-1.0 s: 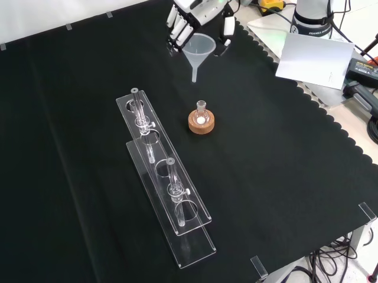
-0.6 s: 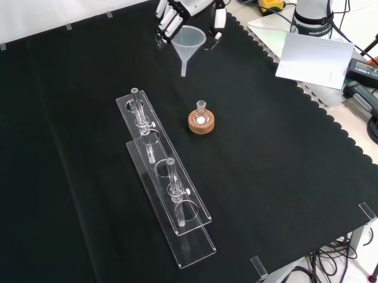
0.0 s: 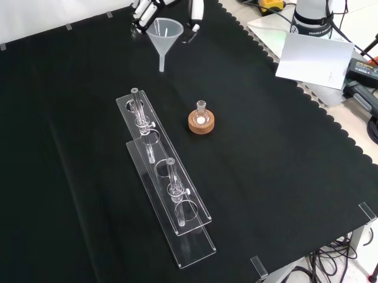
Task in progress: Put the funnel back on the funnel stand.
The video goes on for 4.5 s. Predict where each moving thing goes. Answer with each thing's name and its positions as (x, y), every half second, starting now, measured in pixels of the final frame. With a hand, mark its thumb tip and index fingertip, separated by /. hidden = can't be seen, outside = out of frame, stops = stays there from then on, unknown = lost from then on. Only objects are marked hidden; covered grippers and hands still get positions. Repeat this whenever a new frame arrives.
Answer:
translucent plastic funnel: (164, 37) (145, 40) (136, 61) (135, 67) (134, 71) (133, 76) (134, 84) (133, 89) (132, 93) (131, 97)
five-fingered robot hand: (184, 42)/(142, 34) (166, 45)/(122, 37) (157, 67)/(113, 64) (156, 73)/(113, 70) (154, 77)/(112, 74) (154, 83)/(111, 81) (154, 90)/(113, 89) (163, 86)/(113, 85) (171, 83)/(112, 80) (178, 80)/(112, 77)

